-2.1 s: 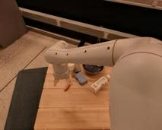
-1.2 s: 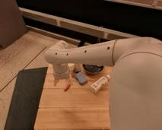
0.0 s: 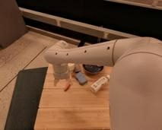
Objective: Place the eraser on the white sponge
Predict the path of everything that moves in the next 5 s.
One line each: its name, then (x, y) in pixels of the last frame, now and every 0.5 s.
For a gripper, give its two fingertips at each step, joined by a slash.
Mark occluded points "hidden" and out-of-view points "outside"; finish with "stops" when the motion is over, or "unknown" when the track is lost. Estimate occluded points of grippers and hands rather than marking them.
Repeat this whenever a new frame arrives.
small bottle with white cap: (71, 69) (71, 69) (71, 69) (71, 68) (71, 67) (70, 67) (70, 67) (70, 66) (69, 66) (67, 65) (67, 65)
robot's right gripper: (57, 86)/(73, 85) (58, 77)/(73, 77) (62, 68)/(77, 69) (65, 69)/(80, 69) (70, 66)/(83, 65) (74, 74)/(87, 74) (73, 73)/(85, 72) (75, 71)/(87, 70) (75, 68)/(87, 67) (71, 64)/(82, 63) (70, 65)/(82, 63)

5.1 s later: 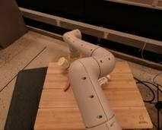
small bottle with white cap: (66, 65) (62, 67) stops
robot's right gripper: (71, 65)/(82, 63) (73, 67)/(84, 65) (68, 66)/(79, 64) (67, 68)/(78, 65) (70, 66)/(81, 64) (72, 68)/(82, 66) (74, 68)/(80, 67) (76, 65)/(77, 65) (74, 61)/(75, 61) (76, 68)/(77, 67) (79, 73)/(80, 72)

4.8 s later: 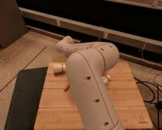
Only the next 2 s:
robot's right gripper: (78, 71)/(79, 71) (81, 74)/(81, 73) (78, 75)/(83, 74) stops

